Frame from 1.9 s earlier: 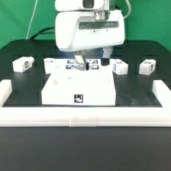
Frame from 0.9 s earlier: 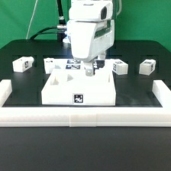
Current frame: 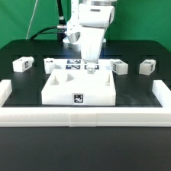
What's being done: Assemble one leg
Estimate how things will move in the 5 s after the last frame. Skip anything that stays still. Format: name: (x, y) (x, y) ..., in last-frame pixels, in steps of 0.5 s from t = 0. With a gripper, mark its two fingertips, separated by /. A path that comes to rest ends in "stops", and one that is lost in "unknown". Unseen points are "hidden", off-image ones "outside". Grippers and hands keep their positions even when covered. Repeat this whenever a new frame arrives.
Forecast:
white square tabletop: (80, 87) (80, 87) (80, 87) (80, 87) (80, 86) (88, 88) (105, 93) (119, 96) (127, 97) (128, 98) (129, 98)
gripper: (92, 73)/(94, 65) (91, 73)/(92, 63) (87, 78)/(88, 69) (87, 77)/(87, 73) (87, 75)/(87, 74) (90, 76)/(90, 75) (111, 82)/(111, 81) (114, 82)/(114, 81) (125, 85)/(124, 84) (126, 85)/(125, 84) (127, 88)/(124, 81)

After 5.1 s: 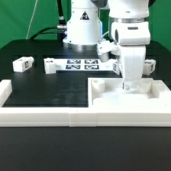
gripper: (127, 89)/(123, 80) (127, 85)/(124, 76) (127, 64)/(126, 57) (123, 65)/(130, 58) (118, 59)/(139, 56) (120, 59)/(143, 57) (127, 57)/(148, 58) (127, 58)/(148, 59) (131, 57)/(152, 58) (133, 57)/(154, 59) (136, 59)/(157, 61)

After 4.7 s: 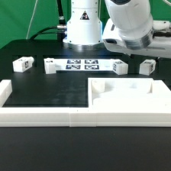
white table leg with tags: (147, 67) (147, 67) (147, 67) (145, 67) (145, 67) (145, 67) (144, 51) (141, 57) (141, 52) (155, 48) (147, 49)
gripper: (135, 58)/(156, 60) (136, 61)/(157, 63) (135, 65)/(156, 68) (141, 66)/(151, 67) (141, 66)/(150, 67) (141, 66)/(150, 67) (139, 50)/(149, 50) (138, 56)/(148, 57) (136, 49)/(147, 49) (149, 44)/(160, 42) (143, 44)/(154, 42)

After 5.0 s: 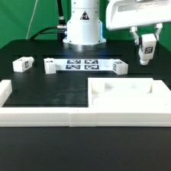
white table leg with tags: (147, 49) (142, 49) (147, 52) (153, 56) (155, 60) (159, 71) (161, 80) (160, 85) stops
gripper: (143, 44)/(154, 42) (135, 44)/(146, 42) (139, 46)/(151, 45) (147, 51)/(160, 49) (146, 52)/(159, 51) (153, 62)/(167, 60) (154, 71)/(168, 70) (153, 78)/(167, 76) (148, 79)/(169, 77) (144, 80)/outside (145, 70)/outside

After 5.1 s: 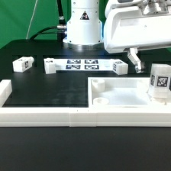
gripper: (145, 71)/outside (147, 74)/outside (146, 75)/outside (152, 74)/(166, 72) (150, 74)/(166, 73) (149, 74)/(162, 76) (149, 73)/(162, 77) (143, 73)/outside (142, 77)/outside (146, 78)/(169, 75) (150, 77)/(164, 76)

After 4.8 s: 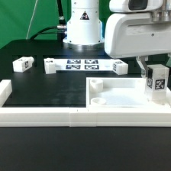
gripper: (151, 77)/(164, 76) (151, 78)/(167, 78) (151, 77)/(164, 79) (152, 76)/(163, 80) (146, 75)/outside (143, 78)/outside (149, 79)/(169, 77) (152, 79)/(167, 78) (151, 79)/(165, 80) (152, 77)/(160, 80) (149, 76)/(165, 82)

